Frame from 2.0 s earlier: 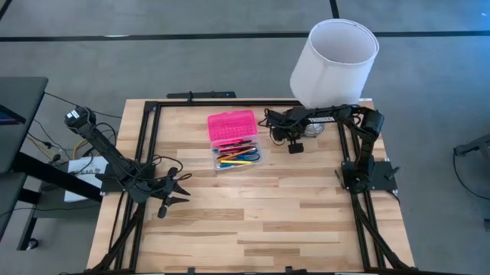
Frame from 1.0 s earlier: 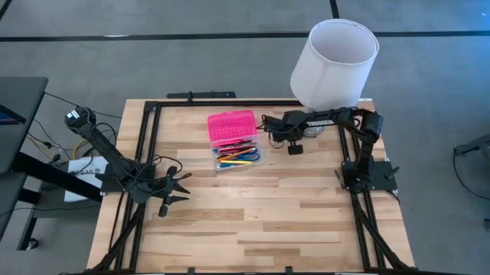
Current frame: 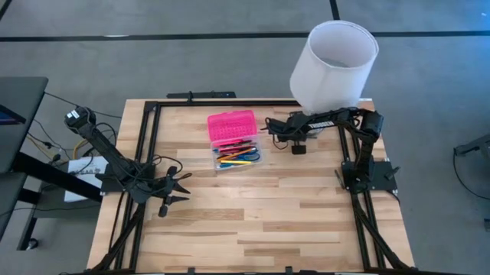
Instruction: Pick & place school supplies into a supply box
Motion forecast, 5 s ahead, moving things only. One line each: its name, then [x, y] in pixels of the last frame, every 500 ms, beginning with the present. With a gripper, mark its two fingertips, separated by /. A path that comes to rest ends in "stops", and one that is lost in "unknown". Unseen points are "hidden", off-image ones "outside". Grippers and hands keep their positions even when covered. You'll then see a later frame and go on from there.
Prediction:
grey pen: [308, 137] [308, 138] [307, 140] [307, 141] [307, 145] [306, 147] hidden hidden hidden hidden hidden
robot's right gripper: [300, 131]/[300, 131] [299, 132]/[299, 132] [299, 139]/[299, 139] [299, 147]/[299, 147] [306, 146]/[306, 146] [299, 158]/[299, 158] [306, 152]/[306, 152] [313, 152]/[315, 152] stops

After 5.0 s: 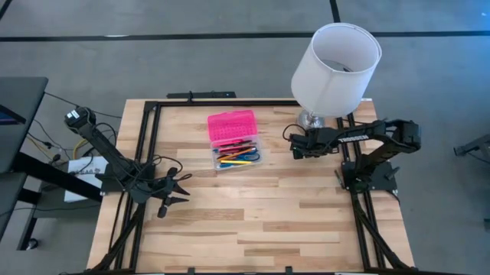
robot's right gripper: [311, 151]/[316, 150] [312, 154]/[317, 154] [314, 154]/[315, 154] [314, 156]/[314, 156] [310, 170]/[310, 170] [299, 194]/[300, 194] [288, 188]/[288, 187] [267, 170]/[267, 170] [250, 157]/[250, 157] [245, 154]/[245, 154] [252, 158]/[252, 158]

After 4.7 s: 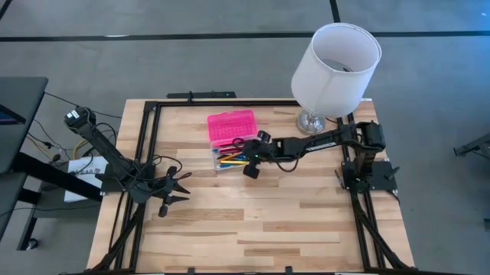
grey pen: [338, 179] [338, 179] [338, 179] [338, 179] [338, 179] [338, 179] [338, 179] [338, 179] [338, 180] [337, 183] [331, 190]
robot's right gripper: [246, 154]/[246, 154] [257, 162]/[257, 162] [291, 176]/[291, 176] [320, 181]/[321, 180] [329, 181]/[333, 178] [333, 179]/[337, 177] [337, 173]/[337, 173] [338, 172]/[338, 172] [339, 172]/[339, 172] [341, 174]/[341, 174] [336, 178]/[336, 178]

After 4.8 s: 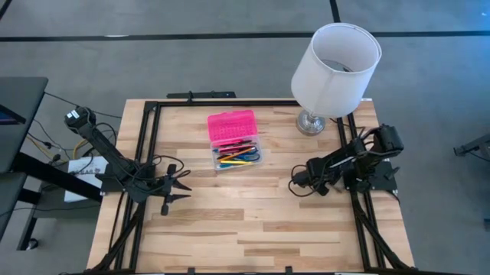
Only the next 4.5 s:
grey pen: [334, 186] [328, 195] hidden hidden hidden hidden hidden hidden hidden hidden
robot's right gripper: [339, 176]/[339, 176] [329, 176]/[329, 176] [316, 184]/[316, 184] [314, 202]/[318, 198] [319, 208]/[323, 203] [318, 207]/[319, 207] [317, 207]/[318, 206] [316, 204]/[316, 204] [310, 201]/[310, 201] [296, 197]/[296, 197]

